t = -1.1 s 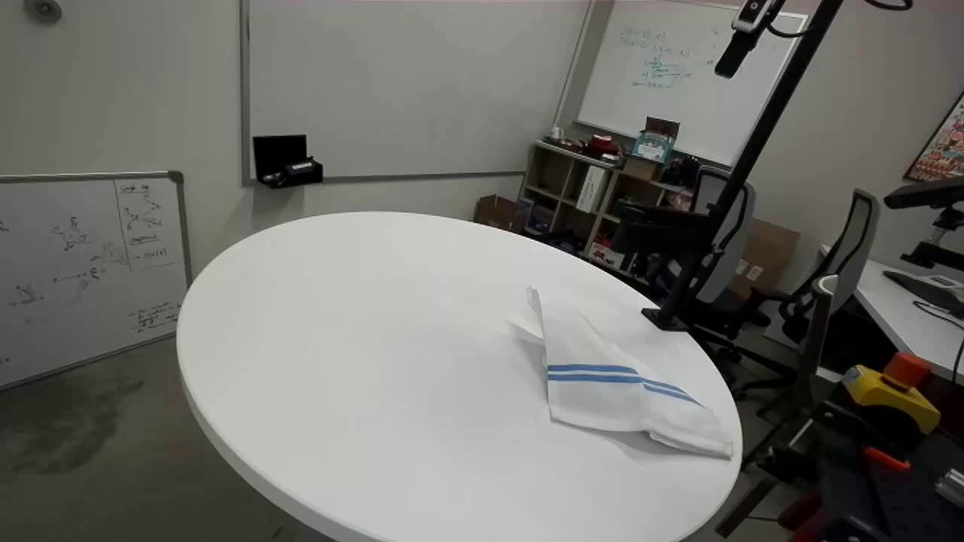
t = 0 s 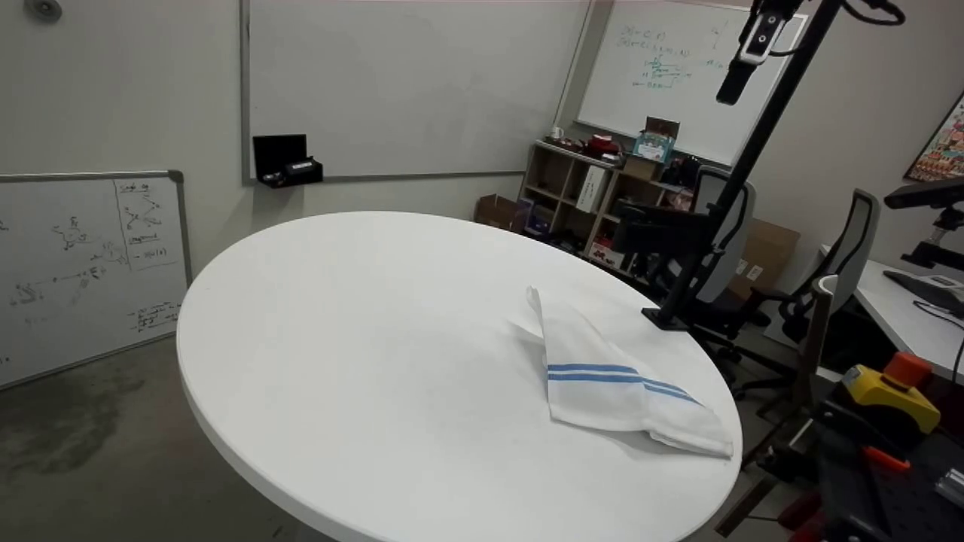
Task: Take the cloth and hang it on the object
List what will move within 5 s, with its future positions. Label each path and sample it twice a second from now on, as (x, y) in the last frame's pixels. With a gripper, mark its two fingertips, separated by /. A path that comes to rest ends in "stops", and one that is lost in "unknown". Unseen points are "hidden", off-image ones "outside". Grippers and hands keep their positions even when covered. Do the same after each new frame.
white cloth with blue stripes: (615, 378) (615, 378) (615, 378) (615, 378) (615, 378) (615, 378) (615, 378) (615, 379) (620, 381) (591, 333) (622, 298)
gripper: (725, 104)/(747, 69) (725, 191)/(749, 184) (699, 250)/(715, 262) (644, 279)/(650, 305) (624, 304)/(624, 335) (615, 317)/(609, 350) (601, 329)/(593, 362) (589, 346)/(585, 361) (594, 356)/(594, 356) (583, 294)/(583, 294) (641, 232)/(641, 233)

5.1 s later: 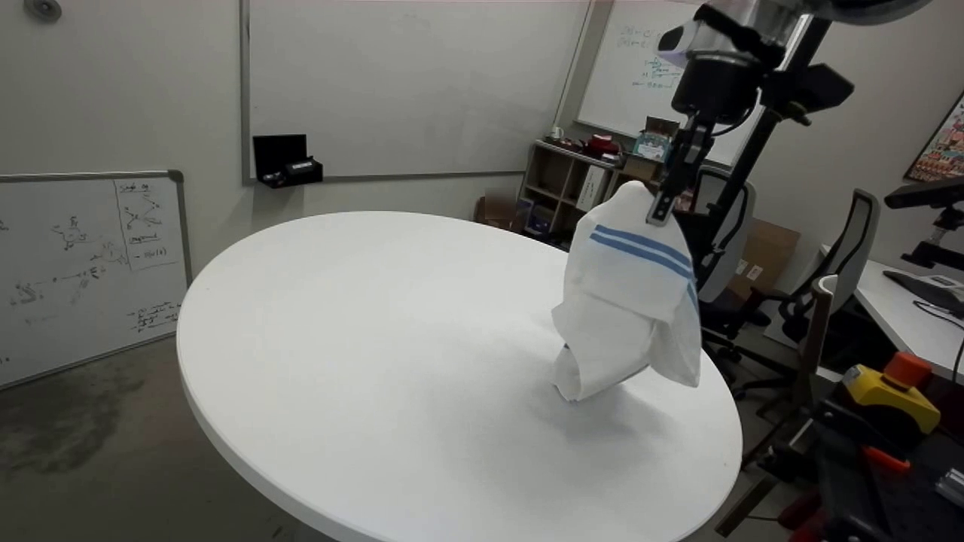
white cloth with blue stripes: (627, 294) (700, 241) (736, 201) (733, 191) (713, 194) (687, 201) (666, 212) (657, 225) (651, 232) (649, 236) (647, 240)
gripper: (652, 224)/(652, 225) (740, 151)/(740, 151) (790, 106)/(790, 106) (776, 101)/(777, 101) (746, 111)/(746, 111) (716, 127)/(716, 127) (684, 142)/(684, 142) (667, 146)/(667, 146) (660, 160)/(646, 156) (658, 145)/(632, 134) (657, 104)/(642, 86)

